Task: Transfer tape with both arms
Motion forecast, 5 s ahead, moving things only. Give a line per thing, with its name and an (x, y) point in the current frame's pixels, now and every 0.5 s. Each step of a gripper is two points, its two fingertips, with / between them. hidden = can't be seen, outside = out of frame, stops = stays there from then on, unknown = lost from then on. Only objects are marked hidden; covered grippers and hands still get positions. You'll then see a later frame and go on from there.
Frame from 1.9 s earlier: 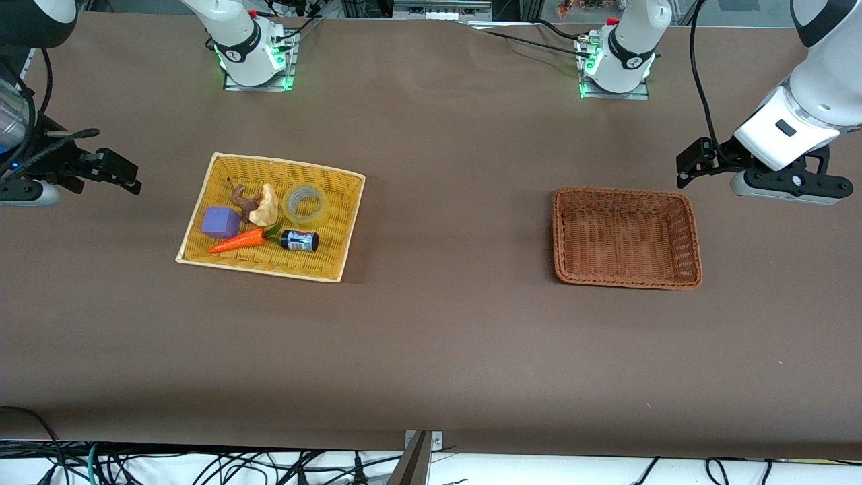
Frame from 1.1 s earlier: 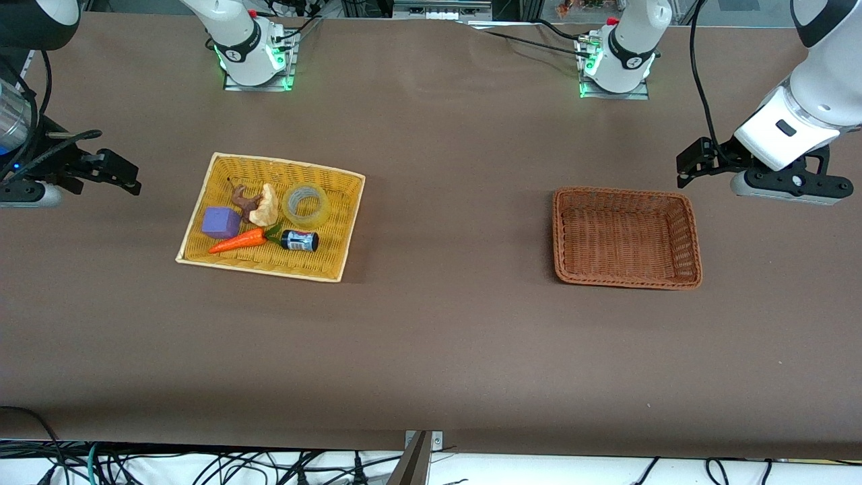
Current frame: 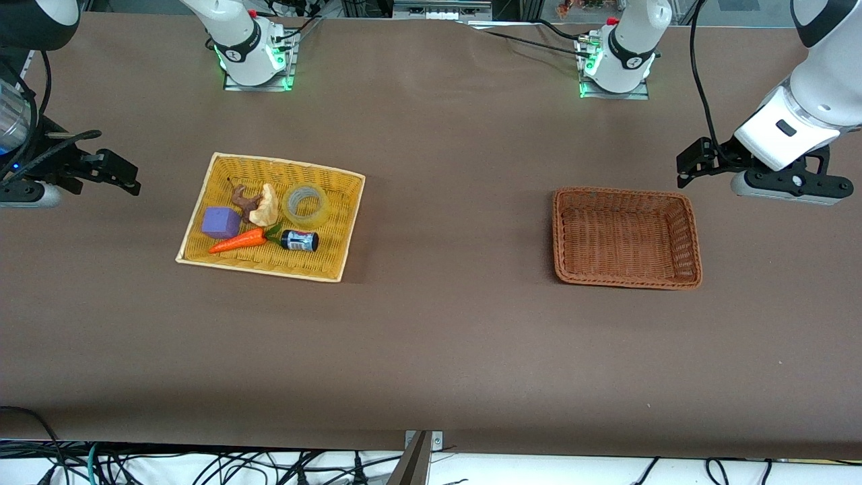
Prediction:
robot's right gripper: (83, 189)/(136, 190) (84, 191)/(137, 193) (147, 219)/(195, 221) (213, 227)/(255, 229) (239, 221)/(276, 226) (271, 205)/(306, 212) (272, 199)/(306, 206) (274, 195)/(307, 200) (274, 197)/(307, 201) (273, 202)/(306, 206) (282, 205)/(300, 207)

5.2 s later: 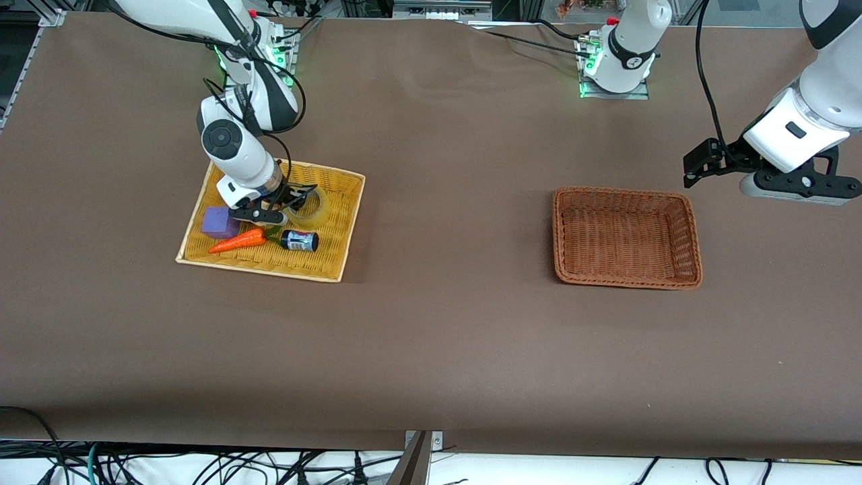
yellowish tape roll: (306, 205) (303, 211) (320, 206) (405, 196) (448, 198) (449, 205) stops
robot's left gripper: (688, 182)/(741, 188) (688, 182)/(741, 188) (689, 182)/(742, 188) (697, 184)/(750, 189) (697, 184)/(750, 189) (697, 184)/(750, 189) (697, 184)/(751, 189) (697, 184)/(750, 189) (666, 186)/(716, 193) (578, 195)/(623, 203) (484, 198)/(522, 200)
robot's right gripper: (286, 206)/(297, 208) (275, 212)/(284, 213) (288, 201)/(298, 203) (382, 192)/(391, 194) (424, 193)/(432, 195) (428, 202)/(435, 204) (423, 202)/(444, 208) (407, 214)/(445, 219) (323, 244)/(368, 241) (227, 256)/(276, 253) (140, 249)/(191, 250)

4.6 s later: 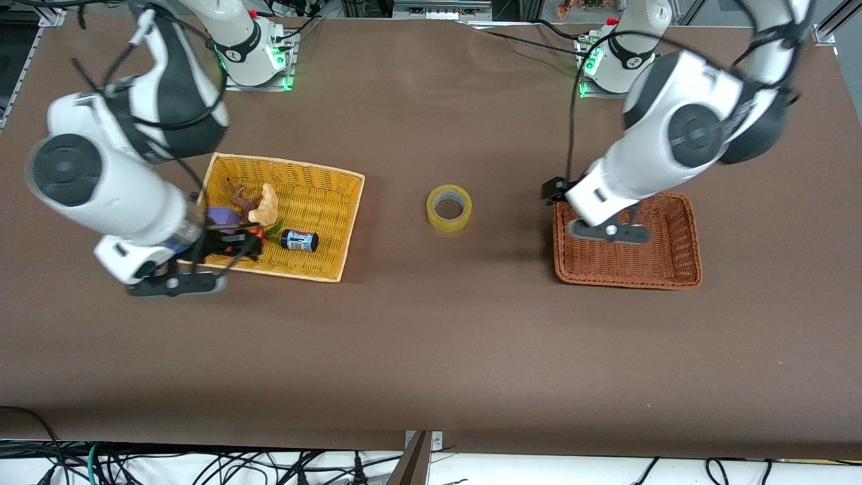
yellowish tape roll: (448, 207) (448, 207) (448, 207) (461, 210) (522, 222) (583, 234) (589, 235) (596, 235) stops
robot's left gripper: (549, 199)/(591, 205) (468, 194)/(505, 197) (451, 199)/(485, 203) (462, 212)/(474, 214) (499, 219)/(508, 220) (599, 236)/(608, 238) (612, 236)/(624, 239) (629, 232)/(670, 241) (680, 201)/(735, 202) (692, 197)/(747, 199) (696, 181)/(749, 183)
robot's right gripper: (204, 259)/(253, 256) (131, 240)/(184, 242) (91, 216)/(143, 223) (62, 211)/(117, 209) (64, 207)/(118, 205) (71, 208)/(125, 205) (66, 196)/(121, 193) (50, 181)/(107, 180) (44, 178)/(101, 179) (48, 189)/(104, 188) (48, 196)/(104, 195)

